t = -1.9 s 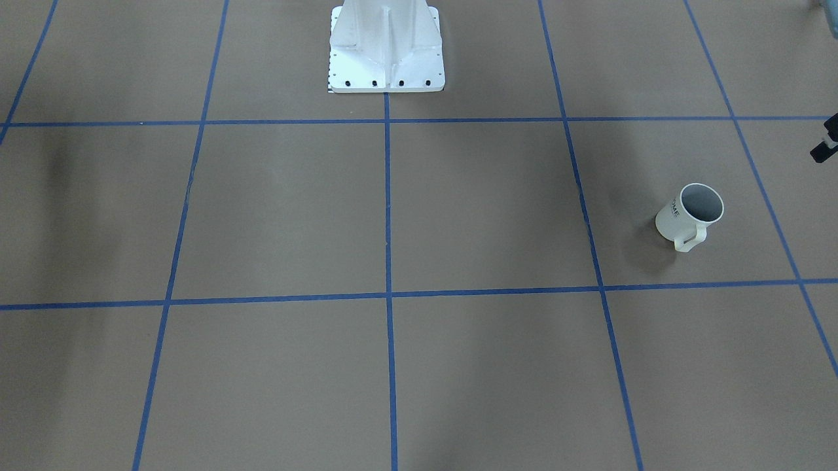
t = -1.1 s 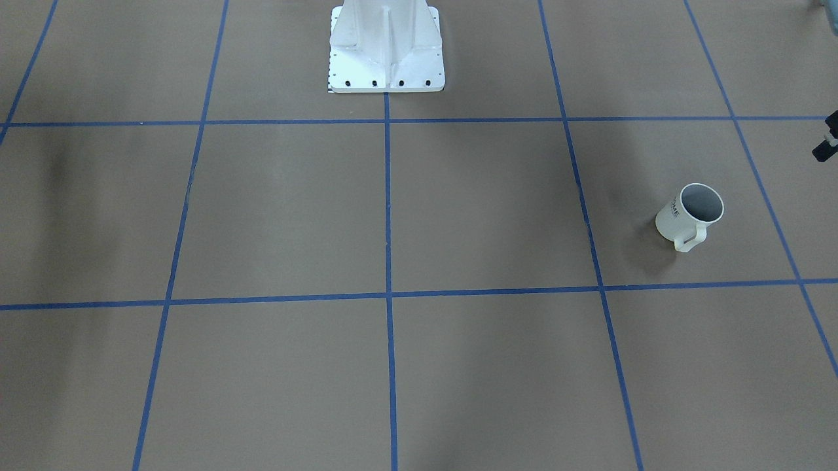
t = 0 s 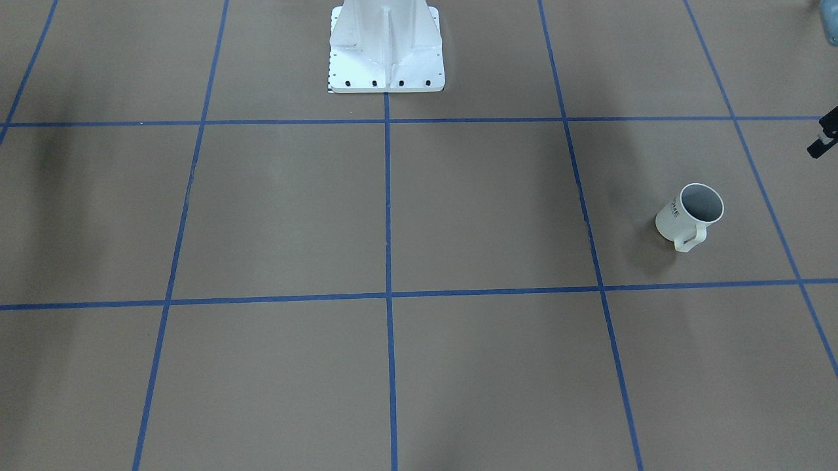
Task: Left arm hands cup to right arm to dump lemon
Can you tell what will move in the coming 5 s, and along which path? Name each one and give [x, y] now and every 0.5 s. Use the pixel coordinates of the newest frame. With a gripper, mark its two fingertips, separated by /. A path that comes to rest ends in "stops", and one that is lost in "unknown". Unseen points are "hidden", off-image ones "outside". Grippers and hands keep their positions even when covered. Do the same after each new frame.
white mug: [689, 216] [689, 216] [689, 216] [689, 216] [689, 216] [689, 216] [662, 208] [609, 217] [495, 231] [431, 243] [401, 241]
yellow-green lemon: hidden hidden hidden hidden hidden hidden hidden hidden [454, 238] [429, 245] [400, 244]
robot's left gripper: outside/[812, 157] [788, 176]/[744, 172] [762, 179]/[718, 178] [747, 185]/[704, 187] [737, 197]/[695, 199] [727, 202]/[693, 204] [692, 201]/[691, 202] [646, 203]/[644, 204] [534, 200]/[532, 200] [451, 231]/[449, 232] [429, 228]/[427, 230]
robot's right gripper: outside outside outside outside outside outside outside [4, 213]/outside [126, 224]/[74, 241] [243, 211]/[197, 232] [331, 187]/[285, 207]

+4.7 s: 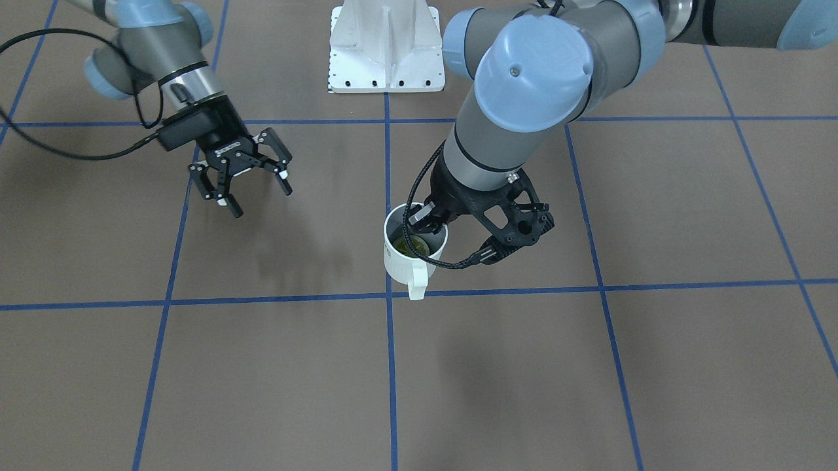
white mug: [414, 247] [390, 236] [370, 223] [358, 213] [353, 208] [348, 201] [342, 194] [341, 193] [341, 192] [298, 197] [189, 212]
yellow-green lemon: [412, 250] [390, 239] [371, 225] [360, 215] [356, 210] [350, 204] [345, 197] [344, 195] [344, 193] [344, 192] hidden
robot's left gripper: [439, 231]/[436, 232] [420, 224]/[417, 225] [386, 204]/[384, 205] [377, 195]/[375, 197] [370, 190]/[368, 191] [365, 184]/[364, 186] [361, 179]/[359, 180] [357, 174]/[355, 175] [357, 172]/[354, 174] [369, 163]/[340, 180] [392, 158]/[342, 188]
robot's right gripper: [281, 204]/[235, 226] [352, 183]/[304, 202] [375, 190]/[324, 205] [371, 194]/[319, 207] [371, 195]/[319, 208] [371, 196]/[319, 209] [371, 197]/[319, 209] [371, 197]/[319, 209] [368, 199]/[322, 211] [367, 200]/[320, 211] [308, 206]/[259, 220]

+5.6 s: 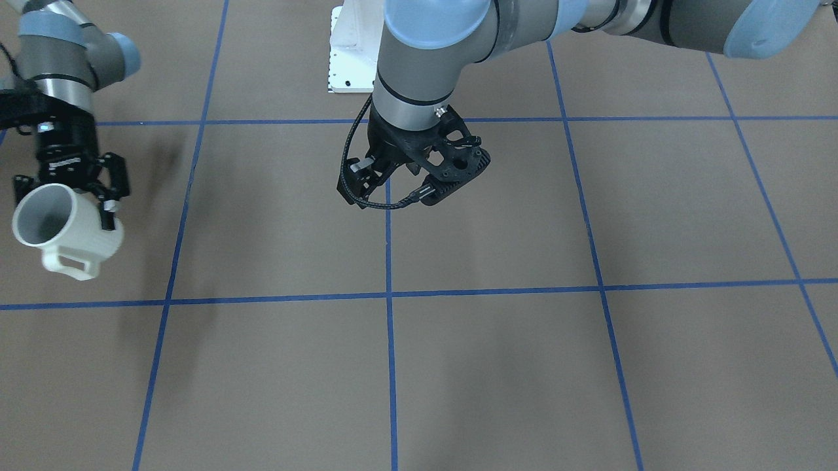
robot's left gripper: [407, 174]/[358, 205] [409, 181]/[361, 211] [411, 185]/[363, 215] [413, 189]/[365, 219] [409, 188]/[360, 218] [405, 190]/[355, 219] [405, 192]/[352, 221] [405, 193]/[353, 222] [403, 192]/[350, 221] [413, 201]/[358, 227] [444, 233]/[388, 260]
robot's right gripper: [123, 243]/[69, 257] outside outside outside outside outside outside outside outside outside outside

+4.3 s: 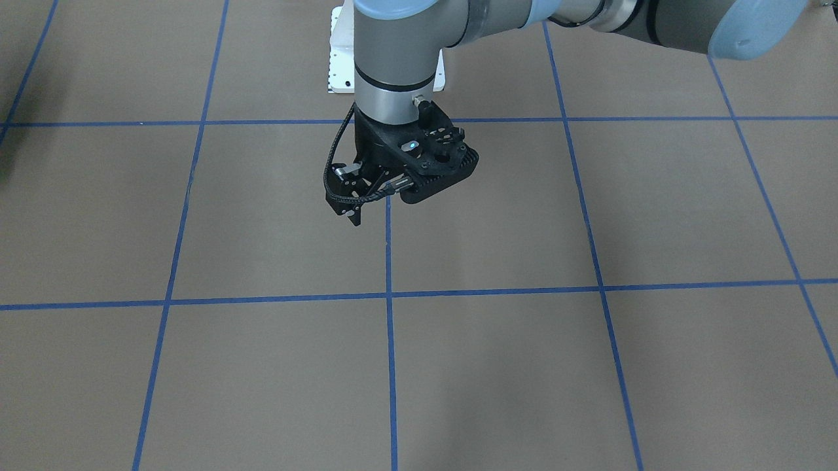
white mug: hidden hidden [195, 326] [248, 300] [331, 257] [368, 233] [370, 227] stops
robot's left gripper: [407, 196]/[353, 224] [431, 220]/[376, 247] [457, 246]/[400, 272] [455, 231]/[396, 255] [431, 198]/[371, 213] [411, 187]/[356, 203] [413, 197]/[367, 211] [413, 203]/[374, 216] [408, 203]/[375, 214] [403, 203]/[379, 211] [391, 207]/[389, 207]
robot's right gripper: outside outside [73, 352]/[51, 362] [307, 303]/[261, 313] [377, 262]/[328, 267] [397, 245]/[348, 247] [398, 237]/[349, 239] stops

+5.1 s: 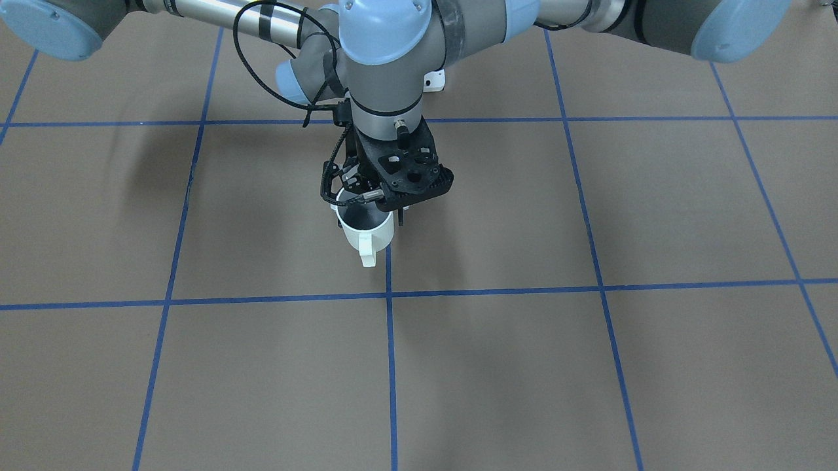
white mug: [365, 222] [409, 213] [453, 204] [542, 192] [635, 182] [654, 187] [674, 192] [693, 196] stops
robot's left gripper: [390, 206]/[388, 206] [389, 203]/[387, 204] [441, 192]/[439, 193] [562, 183]/[560, 183] [669, 174]/[667, 174] [701, 173]/[699, 173] [710, 178]/[709, 178] [720, 187]/[718, 187] [787, 186]/[750, 183] outside/[830, 179] outside
robot's right gripper: [399, 231]/[345, 234] [390, 230]/[338, 233] [364, 242]/[313, 248] [284, 269]/[228, 280] [132, 272]/[68, 288] outside outside outside outside outside outside

